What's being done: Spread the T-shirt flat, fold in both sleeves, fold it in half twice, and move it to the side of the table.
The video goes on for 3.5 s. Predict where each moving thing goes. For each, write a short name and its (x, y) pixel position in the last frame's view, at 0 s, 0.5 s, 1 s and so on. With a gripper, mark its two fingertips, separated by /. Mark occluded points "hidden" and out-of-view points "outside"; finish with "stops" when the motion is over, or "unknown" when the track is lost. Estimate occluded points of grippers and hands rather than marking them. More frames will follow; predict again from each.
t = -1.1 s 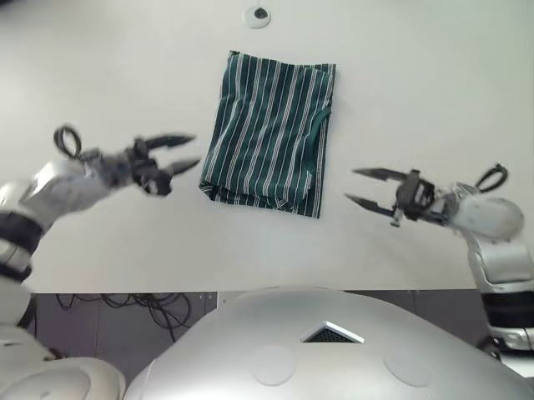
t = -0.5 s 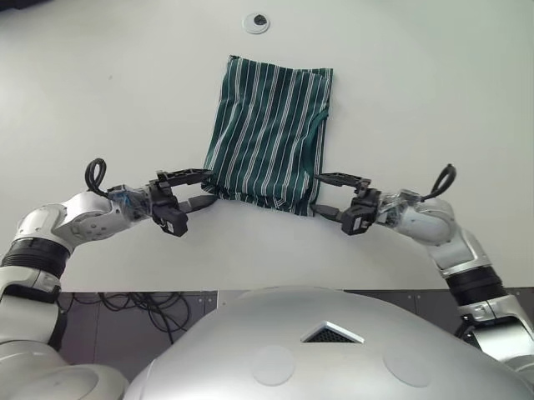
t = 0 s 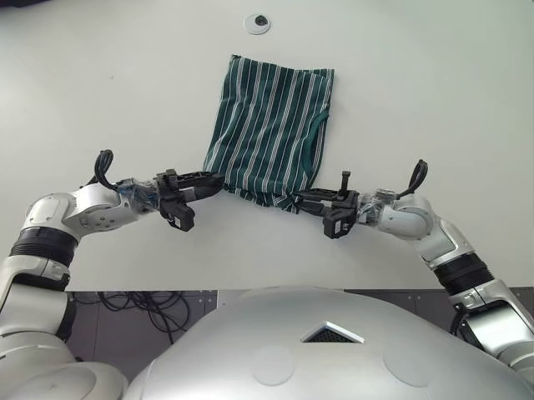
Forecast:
green striped T-shirt: (271, 133) (278, 173) (286, 196) (286, 190) (278, 183) (295, 157) (337, 90) (337, 90)
left gripper: (225, 176)/(223, 185) (227, 225)/(225, 230) (237, 227)/(236, 230) (240, 171)/(240, 176) (198, 109)/(203, 117) (157, 47)/(170, 54) (165, 47)/(178, 49) (155, 47)/(170, 50)
right gripper: (296, 193)/(296, 203) (321, 230)/(321, 238) (345, 221)/(344, 227) (354, 161)/(352, 166) (325, 142)/(320, 152) (310, 127)/(310, 137) (356, 73)/(373, 68) (379, 43)/(399, 37)

